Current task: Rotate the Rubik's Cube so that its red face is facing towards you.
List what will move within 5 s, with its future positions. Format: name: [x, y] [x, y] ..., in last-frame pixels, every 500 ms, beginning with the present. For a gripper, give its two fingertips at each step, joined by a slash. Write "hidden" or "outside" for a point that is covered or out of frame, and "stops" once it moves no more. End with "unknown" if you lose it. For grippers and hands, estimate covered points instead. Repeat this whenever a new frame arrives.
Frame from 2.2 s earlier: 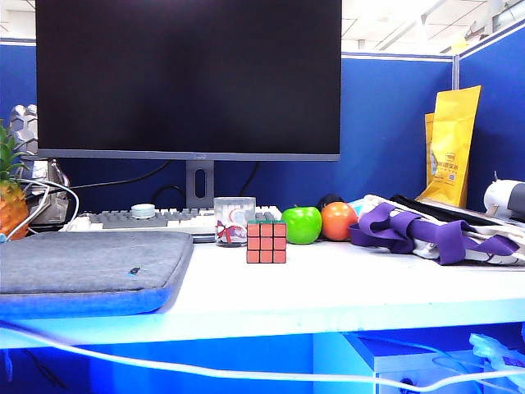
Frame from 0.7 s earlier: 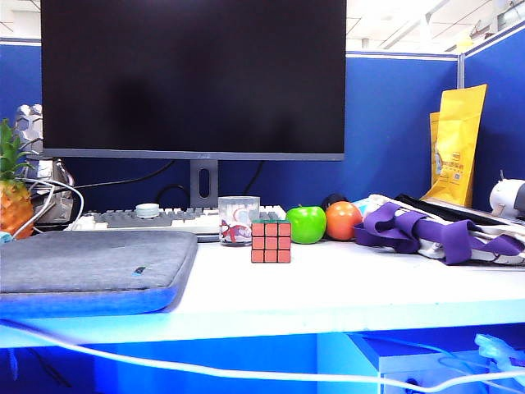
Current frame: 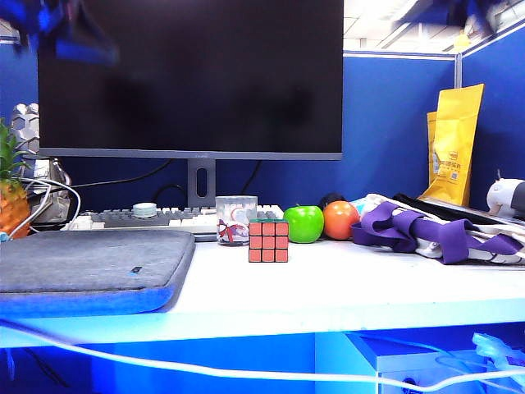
Rubik's Cube: [268, 240] [268, 240] [268, 240] [270, 240] [272, 240] [260, 242] [258, 241] [265, 184] [280, 57] hidden [293, 92]
robot's left gripper: [120, 70]/[123, 68] [165, 155]/[166, 155] [208, 169]/[209, 168] [138, 147]/[140, 147] [134, 119]/[135, 118] [137, 120]/[139, 120] [141, 111]/[142, 110] [143, 108]/[145, 108] [137, 64]/[138, 63] outside outside
robot's right gripper: [395, 28]/[397, 29] [363, 130]/[365, 132] [299, 131]/[336, 162] [259, 175]/[301, 196] [247, 197]/[289, 217] [235, 217]/[281, 232] [231, 237]/[278, 247] [227, 202]/[259, 212] [262, 26]/[286, 54] outside [278, 97]/[299, 130]

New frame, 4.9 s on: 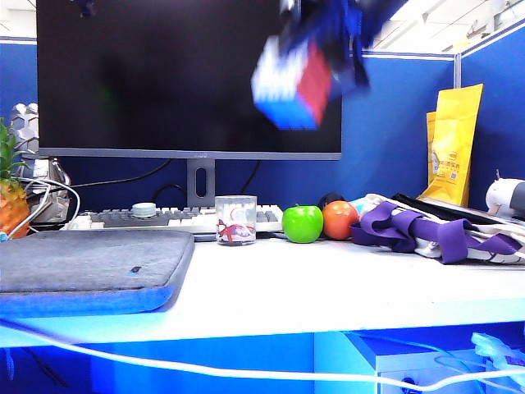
Rubik's Cube: [292, 85] [285, 123] [277, 123] [308, 95] [311, 204] [306, 235] [303, 241] stops
robot's left gripper: outside [155, 2]/[154, 1] [141, 22]/[141, 22] [123, 29]/[123, 29] [136, 24]/[136, 24] [151, 20]/[151, 20] [153, 19]/[153, 19] [159, 18]/[159, 18] [164, 17]/[164, 17] [164, 18]/[164, 18] [147, 60]/[147, 60]
robot's right gripper: [277, 74]/[298, 110] [280, 109]/[306, 122] [252, 125]/[282, 130] [298, 110]/[334, 121] [289, 193]/[324, 205] [285, 225]/[320, 234] [285, 227]/[320, 235] [272, 230]/[322, 243] [267, 186]/[313, 199] [282, 142]/[326, 160] [284, 163]/[330, 180]

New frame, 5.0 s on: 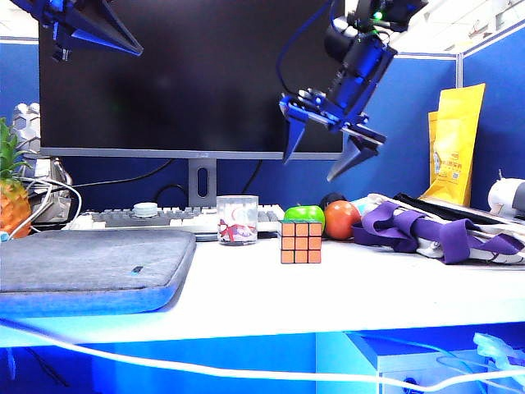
Rubik's Cube: [301, 241] [301, 241] [294, 241] [289, 232] [276, 208] [276, 133] hidden hidden [334, 134] [328, 201] [317, 232]
robot's left gripper: [147, 60]/[147, 60] [158, 82]/[158, 82] [161, 85]/[161, 85] [161, 87]/[161, 87] [160, 86]/[160, 86] [158, 78]/[158, 78] [158, 47]/[158, 47] [155, 30]/[155, 30] [157, 27]/[157, 27] stops
robot's right gripper: [284, 165]/[330, 181] [278, 192]/[325, 206] [262, 223]/[311, 234] [272, 228]/[304, 233] [262, 212]/[294, 216] [256, 127]/[287, 129] outside outside [296, 107]/[339, 116] [307, 183]/[348, 191] [293, 213]/[333, 220]

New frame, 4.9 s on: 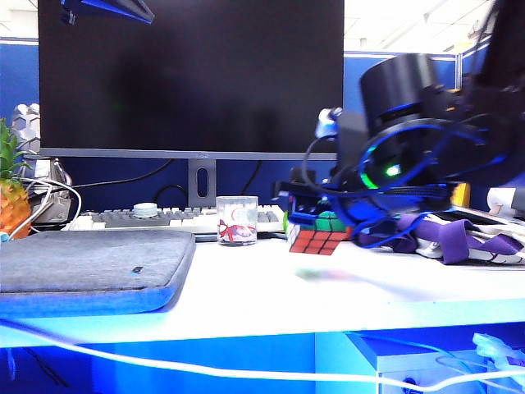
Rubik's Cube: [319, 229] [309, 244] [312, 252] [313, 252] [313, 252] [313, 252] [313, 252] [313, 252] [307, 249] [295, 177] [285, 77]
robot's left gripper: [158, 26]/[158, 26] [157, 33]/[157, 33] [157, 35]/[157, 35] [160, 30]/[160, 29] [159, 31]/[159, 31] [158, 32]/[158, 32] [158, 33]/[158, 33] [156, 35]/[156, 35] [156, 35]/[156, 35] [154, 49]/[154, 49] [159, 42]/[159, 42]
robot's right gripper: [296, 210]/[337, 217] [288, 226]/[328, 233] [281, 224]/[337, 238] [283, 145]/[332, 167] [301, 147]/[353, 167] [302, 193]/[357, 213] [282, 217]/[337, 236] [278, 245]/[335, 263] [280, 245]/[320, 257] [267, 154]/[300, 164] [263, 57]/[297, 62]

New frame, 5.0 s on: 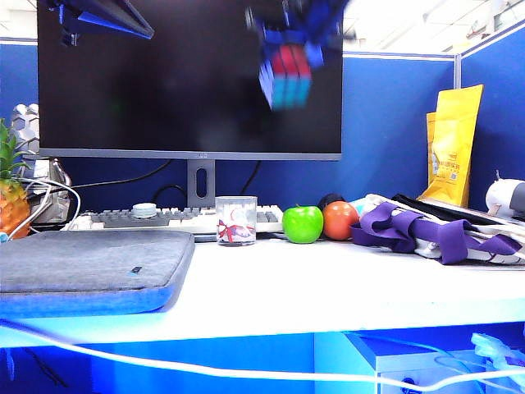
Rubik's Cube: [285, 77] hidden hidden [331, 160] [301, 213] [299, 236] [303, 247] [298, 246] stops
robot's left gripper: [159, 42]/[159, 42] [160, 41]/[160, 41] [162, 39]/[162, 39] [163, 40]/[163, 40] [162, 70]/[162, 70] [163, 67]/[163, 67] [164, 67]/[164, 67] [164, 67]/[164, 67] [161, 54]/[161, 54] outside outside
robot's right gripper: [265, 63]/[298, 68] outside outside [306, 133]/[351, 137] [279, 188]/[318, 197] [278, 216]/[315, 225] [272, 234]/[322, 243] [259, 214]/[308, 226] [313, 181]/[361, 191] outside outside

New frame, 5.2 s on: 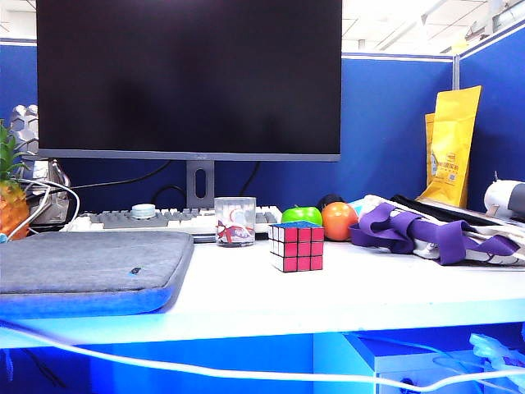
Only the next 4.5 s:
robot's right gripper: outside [518, 95]/[521, 97] [515, 180]/[518, 181] [503, 177]/[506, 178] [503, 137]/[506, 139] [523, 145]/outside outside outside stops

